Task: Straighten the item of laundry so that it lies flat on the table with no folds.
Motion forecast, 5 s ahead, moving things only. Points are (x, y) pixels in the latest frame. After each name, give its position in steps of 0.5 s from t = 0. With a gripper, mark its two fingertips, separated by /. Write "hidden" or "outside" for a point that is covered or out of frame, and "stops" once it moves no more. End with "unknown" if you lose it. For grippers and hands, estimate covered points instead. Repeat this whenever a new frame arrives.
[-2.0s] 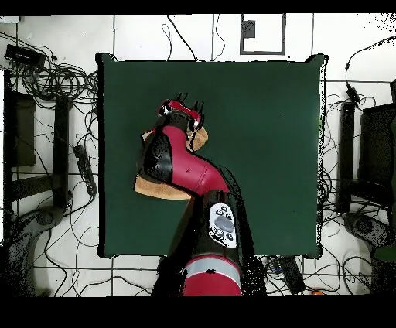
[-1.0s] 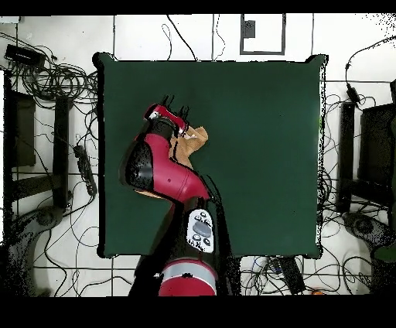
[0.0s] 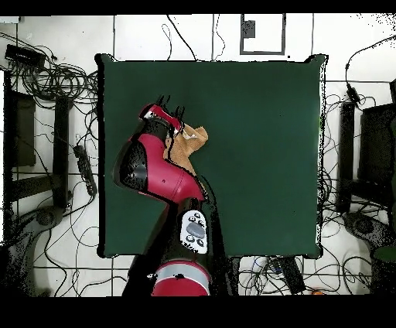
gripper: (169, 95)/(180, 104) (172, 93)/(183, 102) (176, 97)/(186, 105) (185, 103)/(195, 111) (188, 106)/(197, 116) (183, 104)/(191, 114) (167, 105)/(175, 115) (151, 115)/(159, 124) (132, 125)/(139, 135) (126, 135)/(133, 144) (150, 143)/(156, 153)

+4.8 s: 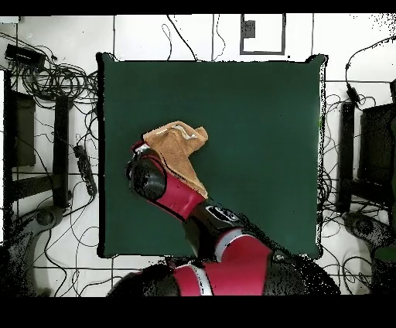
tan towel: (173, 162) (185, 160) (193, 158) stops
gripper: (145, 142)/(151, 152) (168, 140)/(174, 150) (189, 133)/(194, 143) (198, 126)/(204, 137) (218, 133)/(224, 145) (239, 136)/(246, 149) (242, 133)/(249, 145) (232, 121)/(238, 133) (209, 114)/(216, 126) (194, 111)/(202, 122) (190, 112)/(198, 123)

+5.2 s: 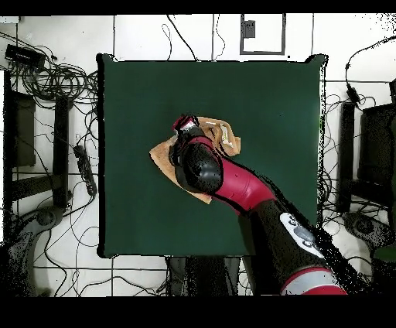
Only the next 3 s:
gripper: (191, 118)/(199, 127) (209, 121)/(216, 131) (220, 115)/(227, 125) (217, 112)/(224, 122) (212, 103)/(219, 113) (204, 98)/(212, 107) (192, 101)/(199, 111)

